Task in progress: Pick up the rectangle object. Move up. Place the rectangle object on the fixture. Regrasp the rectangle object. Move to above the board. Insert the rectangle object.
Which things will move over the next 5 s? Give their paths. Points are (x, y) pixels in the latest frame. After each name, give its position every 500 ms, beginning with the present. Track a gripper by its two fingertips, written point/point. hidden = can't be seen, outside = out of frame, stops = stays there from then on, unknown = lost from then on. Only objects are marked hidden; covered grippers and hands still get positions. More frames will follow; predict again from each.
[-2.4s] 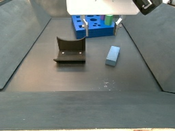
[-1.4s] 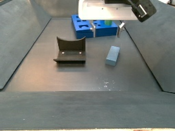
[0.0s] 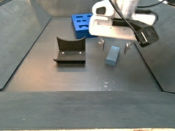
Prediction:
light blue rectangular block: (113, 56) (113, 56) (114, 56) (113, 55) (114, 52) (115, 45) (116, 38) (118, 27) (121, 15) (119, 1) hidden
gripper: (104, 51)/(123, 53) (104, 54)/(123, 58) (109, 57)/(117, 58) (108, 56)/(117, 57) (108, 55)/(116, 56) (109, 48)/(118, 50) (110, 39)/(119, 41) (112, 28)/(122, 30) (115, 16)/(126, 17) outside outside

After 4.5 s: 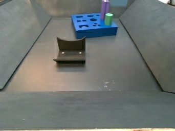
light blue rectangular block: (119, 1) hidden hidden hidden (74, 15) (72, 15) (69, 22) (70, 38) (70, 48) stops
gripper: outside outside outside (80, 2)/(93, 2) (71, 17)/(82, 17) (65, 17)/(77, 17) (65, 22)/(76, 21) (66, 40)/(75, 39) (66, 47)/(75, 47) (60, 46)/(80, 46) (57, 33)/(79, 32)

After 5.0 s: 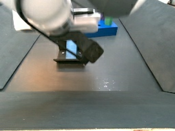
gripper: (57, 33)/(79, 32) (55, 16)/(78, 15) (58, 4)/(80, 2) (58, 4)/(80, 2) (58, 6)/(80, 2) (58, 6)/(80, 2) (58, 7)/(80, 2) (57, 7)/(80, 3) (57, 6)/(81, 3) (57, 4)/(81, 3) (57, 3)/(81, 2)

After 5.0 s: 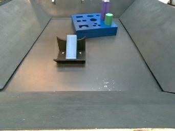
light blue rectangular block: (71, 47) (71, 47) (71, 47) (71, 47) (71, 47) (72, 47) (71, 37) (70, 20) (67, 6) hidden (86, 1)
gripper: (57, 3)/(81, 2) (58, 6)/(82, 5) (61, 26)/(83, 24) (62, 38)/(83, 36) (62, 44)/(82, 43) (68, 46)/(77, 45) (67, 35)/(77, 33) (65, 19)/(76, 17) outside outside outside

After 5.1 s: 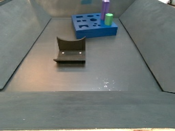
light blue rectangular block: (86, 1) (95, 1) (97, 1) (97, 1) (97, 1) (96, 1) (93, 2) (87, 3) (82, 3) (82, 4) (80, 4)
gripper: outside outside outside outside outside outside outside outside (79, 1)/(85, 1) (78, 2)/(84, 2) (77, 2)/(83, 2)

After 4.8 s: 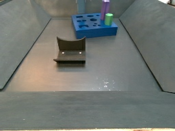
light blue rectangular block: (81, 4) (79, 4) (79, 3) (79, 2) (79, 1) (79, 2) (79, 3) (79, 4) (80, 7) (80, 9) (80, 12)
gripper: (77, 2)/(84, 2) (76, 2)/(82, 2) outside/(83, 0) outside outside outside (76, 1)/(82, 1) (76, 1)/(82, 2) (76, 5)/(82, 6) (77, 6)/(83, 6) (77, 9)/(83, 9)

